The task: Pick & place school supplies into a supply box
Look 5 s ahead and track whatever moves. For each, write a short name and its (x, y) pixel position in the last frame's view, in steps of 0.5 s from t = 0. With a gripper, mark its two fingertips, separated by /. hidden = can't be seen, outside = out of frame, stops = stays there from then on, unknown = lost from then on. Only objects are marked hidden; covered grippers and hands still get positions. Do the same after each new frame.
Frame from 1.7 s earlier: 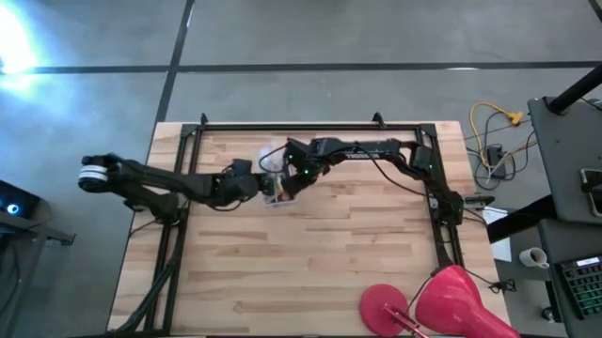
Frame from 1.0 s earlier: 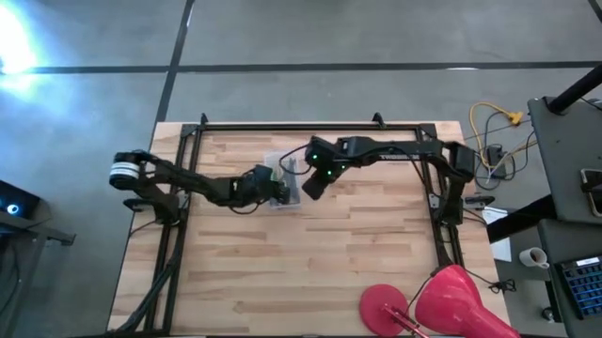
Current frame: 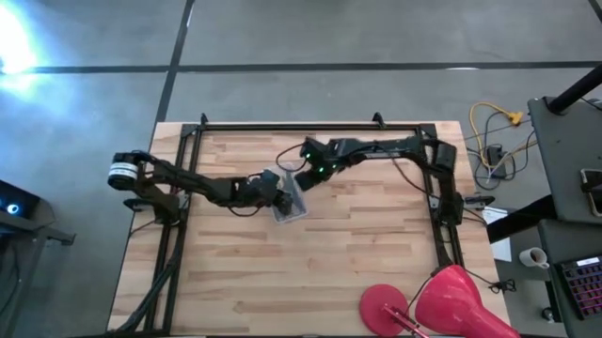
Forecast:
robot's left gripper: (288, 195)/(288, 195) (263, 168)/(263, 168) (246, 189)/(246, 189) (234, 195)/(234, 195) (236, 198)/(236, 198) (240, 203)/(240, 203) (237, 189)/(237, 189) (237, 189)/(237, 189) (240, 192)/(240, 192) (245, 197)/(245, 197) (246, 201)/(246, 201)
robot's right gripper: (309, 181)/(309, 181) (333, 143)/(333, 143) (358, 171)/(358, 171) (375, 187)/(374, 187) (380, 195)/(380, 195) (380, 198)/(379, 198) (388, 195)/(388, 195) stops

